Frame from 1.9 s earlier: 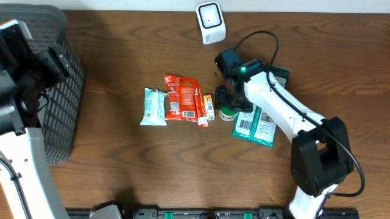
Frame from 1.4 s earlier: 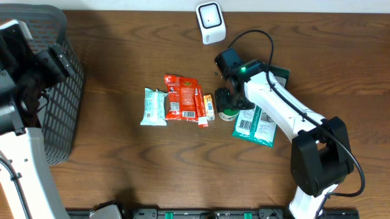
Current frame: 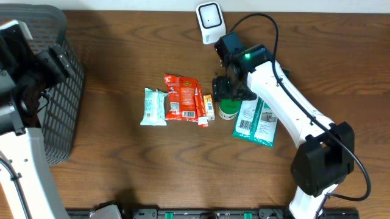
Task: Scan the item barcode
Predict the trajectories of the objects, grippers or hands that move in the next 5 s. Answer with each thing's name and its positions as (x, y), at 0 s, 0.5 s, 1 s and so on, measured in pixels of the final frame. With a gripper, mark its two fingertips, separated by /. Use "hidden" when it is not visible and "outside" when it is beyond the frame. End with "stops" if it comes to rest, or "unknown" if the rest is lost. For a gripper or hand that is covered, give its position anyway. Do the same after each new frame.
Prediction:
small jar with green lid: (229, 110) (229, 110) (229, 109) (230, 108) (232, 103) (228, 102) stops
robot's right gripper: (218, 98)/(240, 98) (217, 100)/(241, 104) (221, 104)/(238, 108) (222, 105)/(239, 105) (225, 103)/(243, 97) (219, 102)/(238, 96) (212, 98)/(237, 92) (216, 92)/(245, 93) (218, 96)/(244, 99) (219, 97)/(241, 100) (220, 100)/(238, 99)

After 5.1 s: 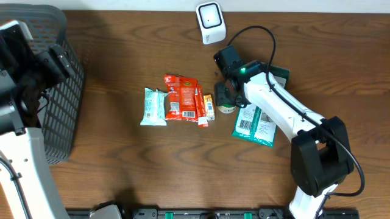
robot's right gripper: (220, 100)/(238, 99) (219, 98)/(236, 95) (217, 98)/(242, 92) (215, 90)/(242, 89) (215, 95)/(239, 95) (216, 96)/(239, 97) (217, 98)/(239, 98) (219, 98)/(237, 97) (220, 99)/(243, 94) (218, 95)/(243, 92) (217, 95)/(241, 93)

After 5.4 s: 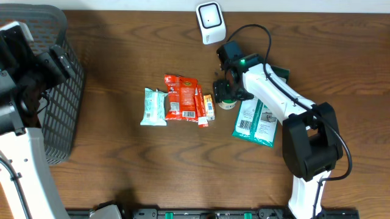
small jar with green lid: (228, 99) (228, 99) (229, 100) (230, 100) (230, 100) (230, 100) (230, 100) (232, 97) (234, 52) (223, 12) (211, 6)
robot's right gripper: (219, 99)/(239, 97) (219, 99)/(239, 97) (221, 100)/(237, 98) (221, 100)/(241, 98) (220, 99)/(240, 97) (221, 102)/(241, 100) (222, 102)/(239, 100) (223, 98)/(240, 96) (218, 57)/(237, 54) (212, 15)/(232, 11) outside

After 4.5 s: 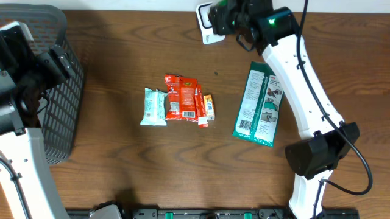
small jar with green lid: (223, 12) (211, 6) (207, 10) (209, 9) (216, 7) (232, 3) (264, 40) (325, 68) (335, 99) (334, 103) (336, 102)
robot's right gripper: (212, 15)/(232, 11) outside (199, 5)/outside (203, 2)/outside (204, 1)/outside outside (259, 42)/(279, 41) (317, 65)/(336, 71) (327, 93)/(343, 101) (322, 97)/(344, 109) (334, 77)/(360, 91)

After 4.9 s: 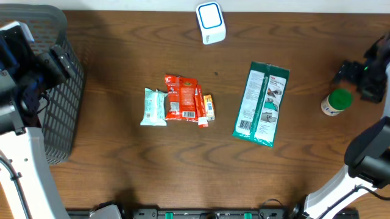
robot's left gripper: (36, 66)/(68, 53) (36, 66)/(68, 53) (36, 66)/(68, 53) (36, 66)/(68, 53) (32, 57)/(65, 45) (132, 64)/(156, 62) (207, 83)/(212, 84) (238, 99)/(243, 100) (234, 106)/(239, 108) (233, 109)/(238, 111) (234, 111)/(239, 112)
robot's right gripper: (333, 82)/(359, 97) (300, 71)/(325, 82) (249, 87)/(270, 89) (246, 96)/(258, 96) (266, 88)/(283, 91) (280, 87)/(296, 91) (277, 87)/(296, 92) (283, 85)/(302, 91) (280, 96)/(296, 103) (267, 106)/(281, 112) (256, 107)/(269, 111)

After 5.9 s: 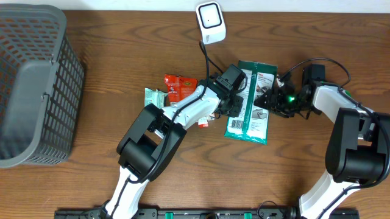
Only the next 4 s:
large green and white packet: (251, 102) (249, 102) (248, 102) (248, 101) (249, 101) (252, 97) (257, 93) (261, 88) (262, 93)
robot's left gripper: (230, 110)/(235, 111) (230, 110)/(235, 111) (230, 110)/(235, 111) (230, 110)/(236, 111) (230, 110)/(236, 111) (220, 71)/(231, 73) (129, 48)/(153, 42) (112, 54)/(139, 45) (112, 54)/(139, 45)
robot's right gripper: (256, 104)/(265, 109) (252, 105)/(260, 109) (248, 106)/(255, 108) (248, 106)/(255, 108) (250, 107)/(252, 108) (259, 104)/(259, 104) (264, 93)/(264, 93) (262, 97)/(262, 97) (262, 101)/(262, 101)

